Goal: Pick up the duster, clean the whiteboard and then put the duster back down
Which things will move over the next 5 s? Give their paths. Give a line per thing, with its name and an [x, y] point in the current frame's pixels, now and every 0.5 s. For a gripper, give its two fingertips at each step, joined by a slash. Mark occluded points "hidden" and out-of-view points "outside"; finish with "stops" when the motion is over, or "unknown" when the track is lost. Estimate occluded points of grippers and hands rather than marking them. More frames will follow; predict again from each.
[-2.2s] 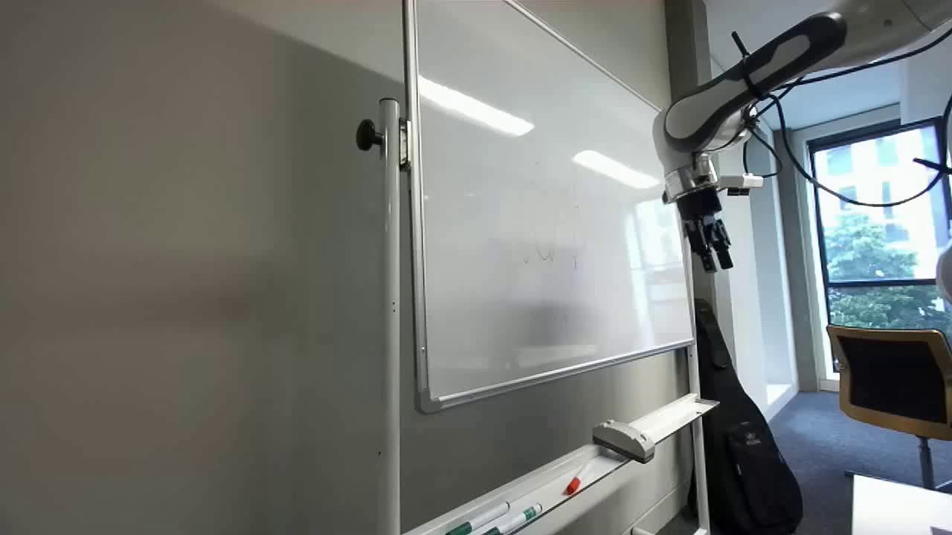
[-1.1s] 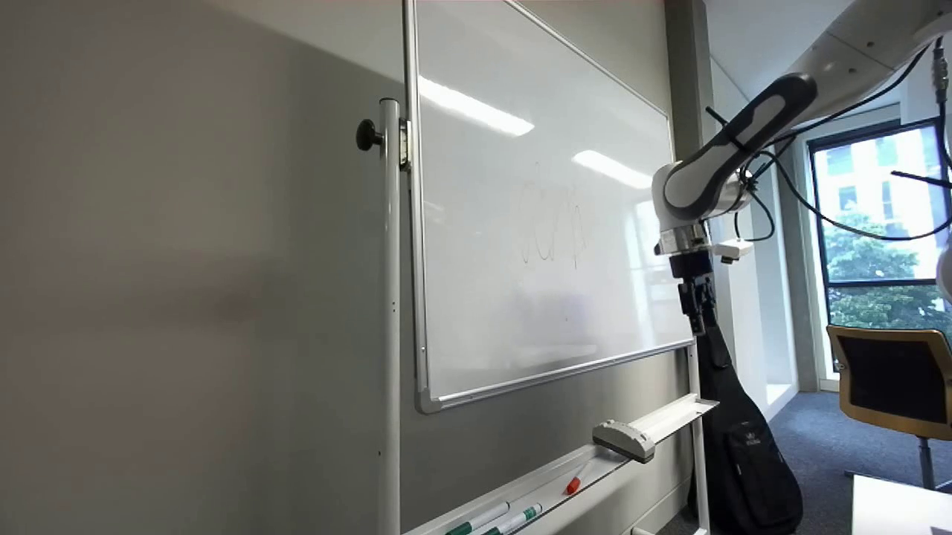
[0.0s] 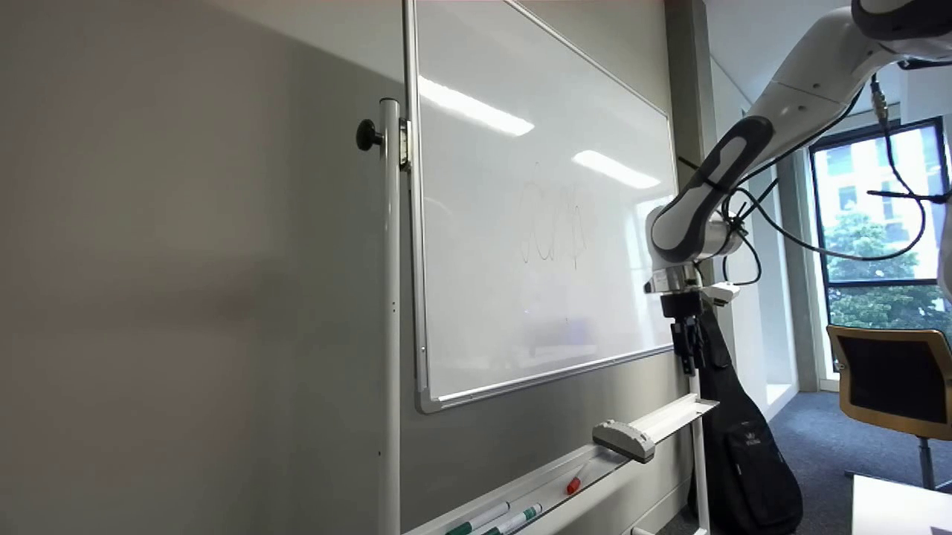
gripper: [698, 368]/[690, 376] [696, 416]/[690, 425] [680, 416]/[675, 427] [678, 416]/[673, 428] [678, 416]/[673, 428] [672, 415]/[667, 427] [650, 421]/[640, 435] [650, 428]/[632, 436] [643, 429]/[625, 438] [640, 439]/[624, 448] [639, 446]/[628, 452]

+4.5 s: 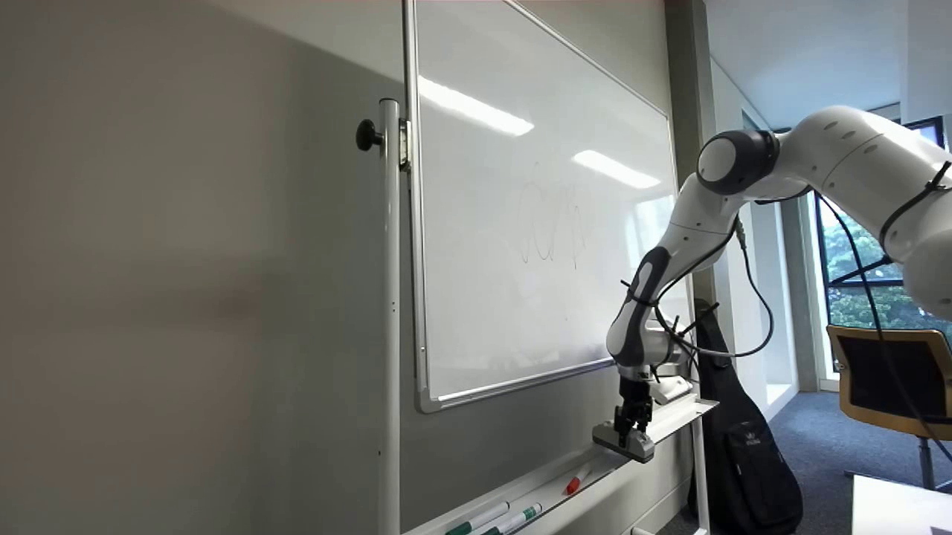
grey whiteboard duster: [623, 441] [625, 440] [631, 436] [645, 434] [663, 425] [653, 387] [631, 342] [610, 293] [605, 251] [609, 225] [613, 207]
gripper: [640, 439]/[624, 449] [639, 446]/[628, 452] [643, 438]/[631, 444] [659, 439]/[647, 445] [677, 429]/[668, 437] [677, 397]/[670, 406] [645, 347]/[638, 357] [613, 297]/[602, 306] [610, 261]/[598, 267] [609, 235]/[597, 241] [619, 215]/[607, 219]

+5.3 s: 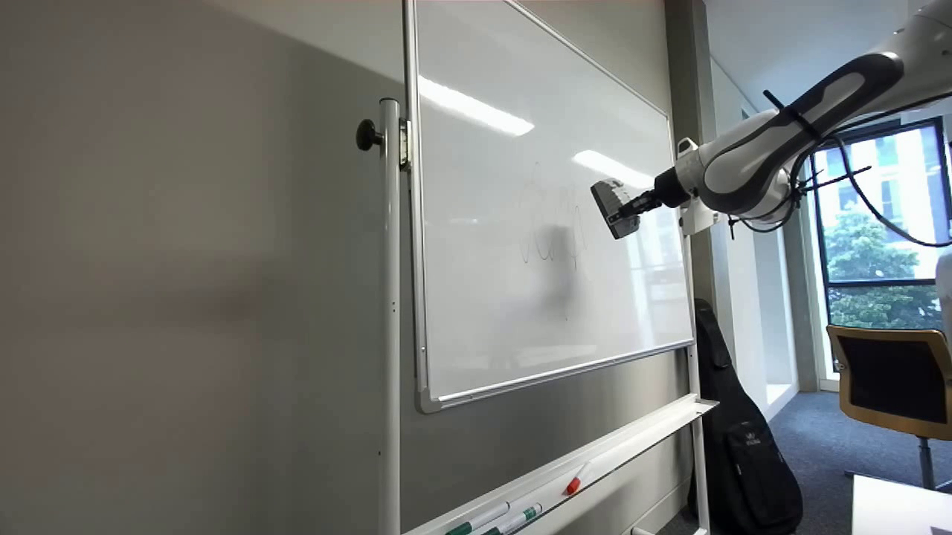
grey whiteboard duster: [616, 208] [616, 208] [616, 208] [616, 208] [616, 208] [615, 206] [605, 195] [590, 179] [574, 189] [571, 190] [557, 184]
gripper: [621, 217]/[608, 221] [620, 217]/[608, 221] [620, 217]/[608, 221] [620, 217]/[608, 221] [620, 217]/[608, 221] [620, 215]/[608, 219] [613, 201]/[600, 204] [595, 189]/[581, 189] [578, 202]/[562, 199] [574, 203]/[559, 198] [562, 198]/[547, 194]

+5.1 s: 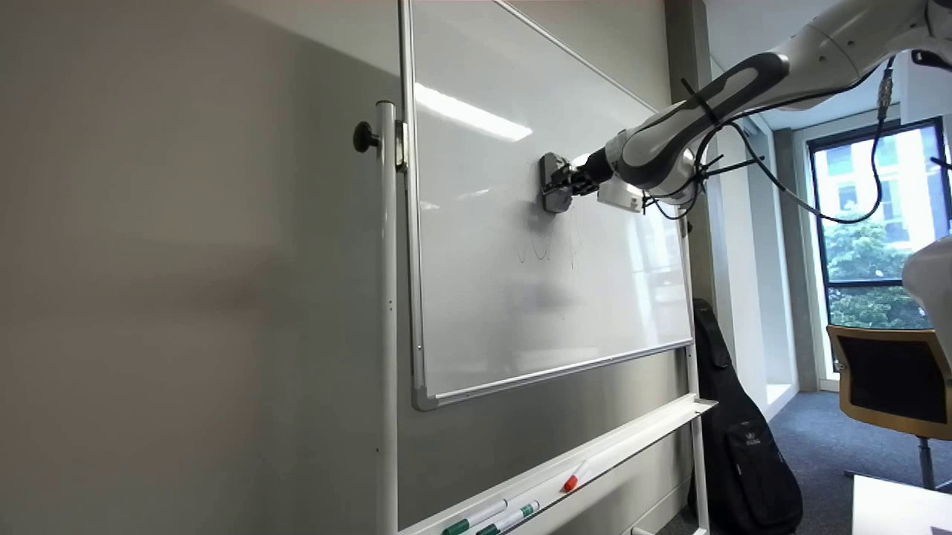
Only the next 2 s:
grey whiteboard duster: [555, 183] [519, 178] [496, 174] [511, 174] [544, 179]
gripper: [557, 197]/[543, 192] [508, 190]/[494, 184] [496, 191]/[483, 187] [512, 189]/[500, 186] [548, 192]/[535, 190]

